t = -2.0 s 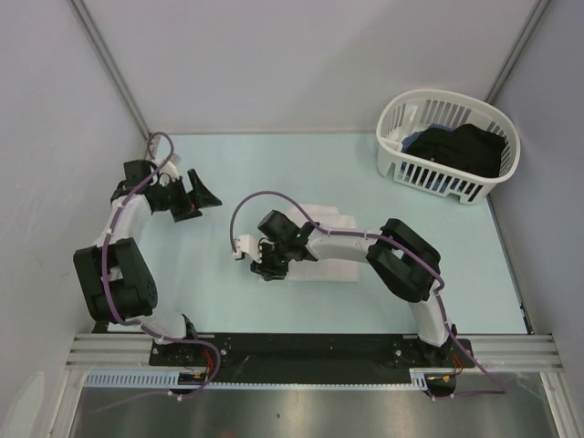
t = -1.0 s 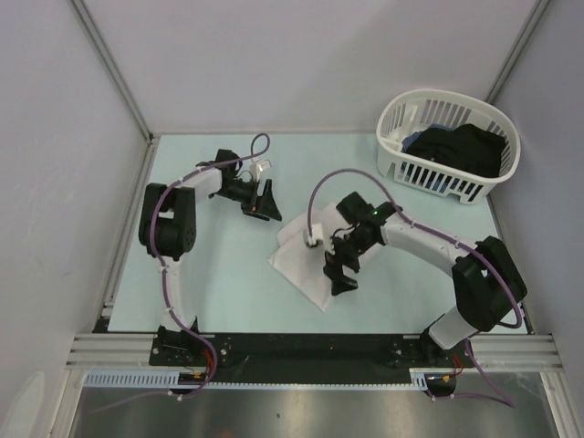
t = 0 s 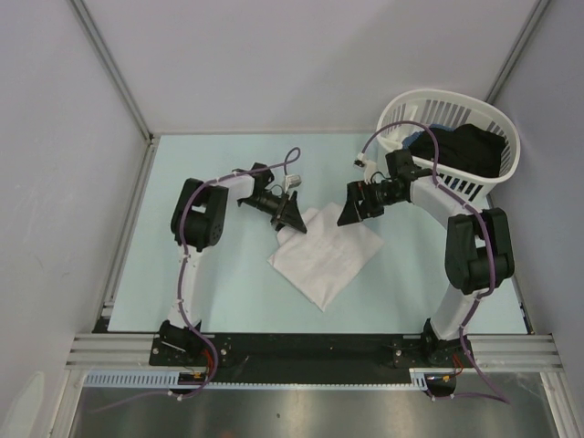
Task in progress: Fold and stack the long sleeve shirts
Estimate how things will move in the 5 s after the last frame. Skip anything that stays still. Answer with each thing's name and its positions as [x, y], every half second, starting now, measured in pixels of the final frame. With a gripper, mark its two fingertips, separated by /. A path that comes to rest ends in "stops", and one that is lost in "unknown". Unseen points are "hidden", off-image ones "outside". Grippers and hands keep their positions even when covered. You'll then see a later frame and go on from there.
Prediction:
white long sleeve shirt: [324, 255] [322, 251] [298, 232] [254, 182] [270, 218] [271, 220] [271, 220] [281, 222] [300, 226] stops
robot's left gripper: [301, 237]/[307, 232] [308, 239]/[309, 238] [287, 215]/[287, 215] [244, 162]/[244, 162] [289, 230]/[290, 234] [273, 198]/[290, 213] [224, 198]/[241, 200] [225, 215]/[241, 215] [233, 213]/[247, 216] [270, 174]/[282, 179] [291, 177]/[300, 181]
robot's right gripper: [338, 223]/[353, 219] [339, 222]/[354, 217] [338, 229]/[355, 232] [332, 211]/[345, 224] [339, 223]/[350, 241] [319, 225]/[328, 244] [298, 234]/[302, 242] [308, 240]/[308, 240] [335, 233]/[335, 233] [344, 233]/[361, 240] [338, 251]/[353, 266]

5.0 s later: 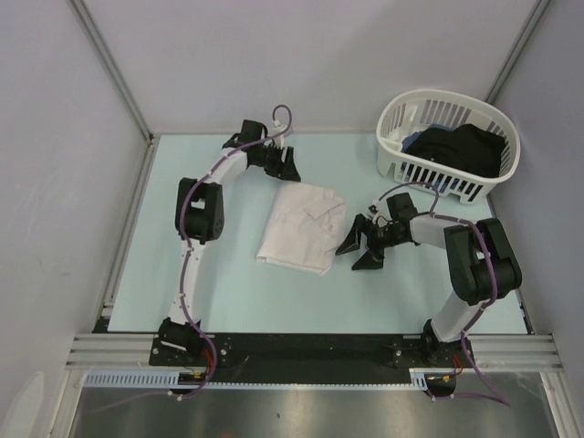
white long sleeve shirt: [302, 226] [306, 247] [300, 262] [299, 257] [300, 252] [301, 248] [301, 248] [303, 247] [303, 247] [298, 242] [285, 228]
robot's left gripper: [290, 176]/[300, 180] [275, 217]/[281, 218] [250, 256]/[263, 254] [240, 243]/[252, 241] [247, 240]/[257, 238] [249, 237]/[257, 235] [255, 231]/[259, 231] [257, 230]/[259, 230] [249, 250]/[259, 247] [262, 245]/[265, 243] [250, 209]/[250, 209]
robot's right gripper: [337, 252]/[352, 267] [346, 249]/[361, 264] [342, 257]/[350, 265] [333, 229]/[338, 232] [341, 223]/[348, 226] [337, 216]/[344, 217] [339, 218]/[339, 218] [345, 217]/[345, 217] [342, 220]/[349, 220] [351, 226]/[358, 226] [353, 221]/[359, 221]

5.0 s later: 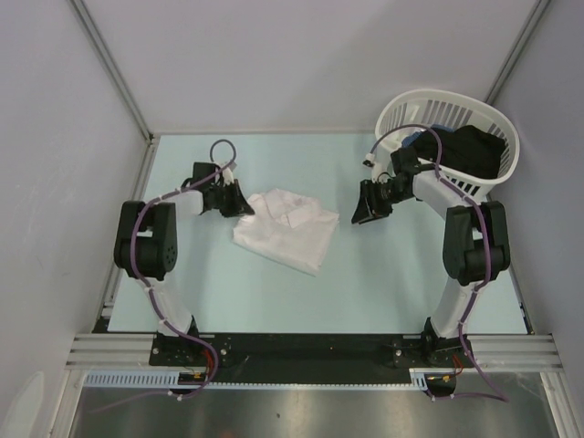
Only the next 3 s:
white long sleeve shirt: [287, 229] [241, 193] [213, 179] [198, 172] stops
robot's left gripper: [253, 212]/[253, 212] [197, 169]/[197, 169] [176, 174]/[176, 174] [163, 163]/[163, 163] [145, 157]/[167, 152] [224, 180]/[245, 192] [238, 211]/[259, 222]
robot's right gripper: [353, 221]/[359, 222] [357, 211]/[363, 211] [359, 208]/[365, 208] [358, 208]/[364, 208] [357, 208]/[365, 208] [354, 203]/[373, 199] [360, 229]/[380, 225]

